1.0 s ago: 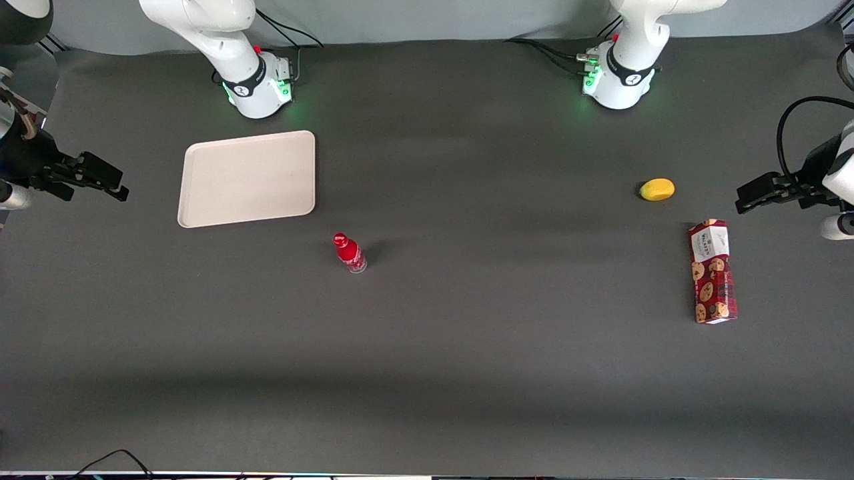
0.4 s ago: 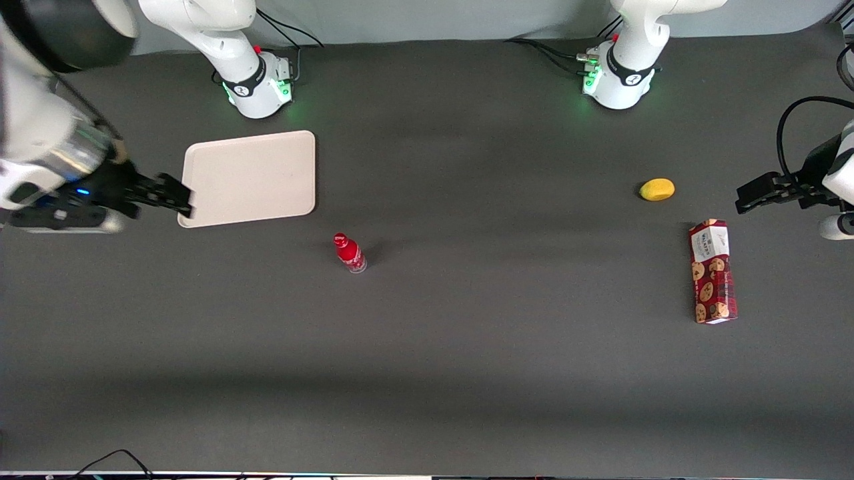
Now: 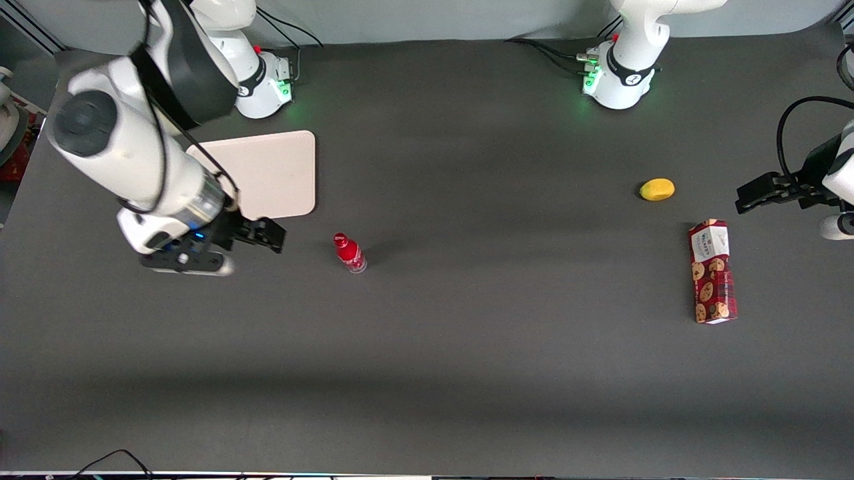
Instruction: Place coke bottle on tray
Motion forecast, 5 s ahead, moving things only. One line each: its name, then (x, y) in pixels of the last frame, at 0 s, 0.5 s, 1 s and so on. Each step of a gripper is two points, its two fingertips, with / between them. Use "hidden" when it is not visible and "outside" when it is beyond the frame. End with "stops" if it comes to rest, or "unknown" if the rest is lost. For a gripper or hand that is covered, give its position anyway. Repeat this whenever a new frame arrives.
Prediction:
red coke bottle: (350, 253) (350, 253) (350, 253) (350, 253) (350, 253) (344, 251) (298, 231) (224, 195) (160, 157) (171, 168) (186, 179)
gripper: (232, 246)/(277, 248) (312, 257)/(353, 261) (326, 250)/(363, 253) (323, 245)/(358, 248) (334, 248)/(355, 250) (335, 249)/(349, 251) (291, 225)/(307, 226) (198, 183)/(216, 182) (129, 144)/(146, 142) (149, 161)/(162, 158) (162, 172)/(175, 169)

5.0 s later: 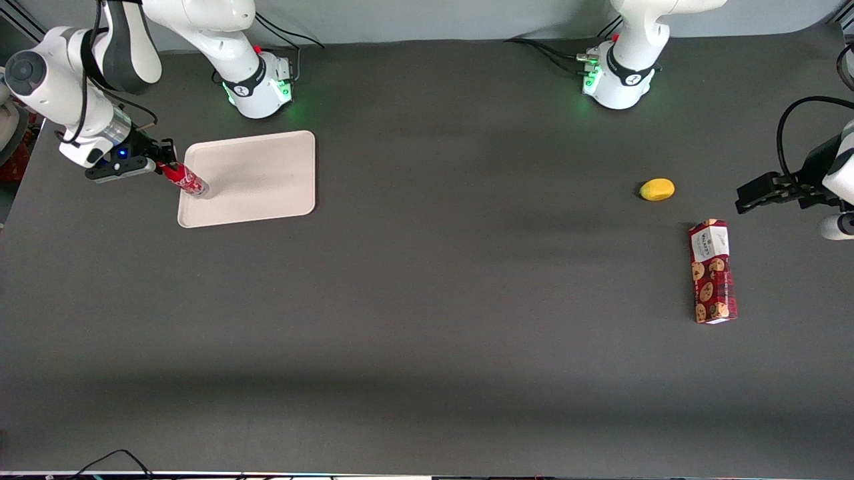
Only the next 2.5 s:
gripper: (162, 172)/(175, 169) (165, 178)/(181, 174) (124, 178)/(160, 172) (95, 180)/(140, 177) (93, 165)/(144, 164) (86, 166)/(138, 166)

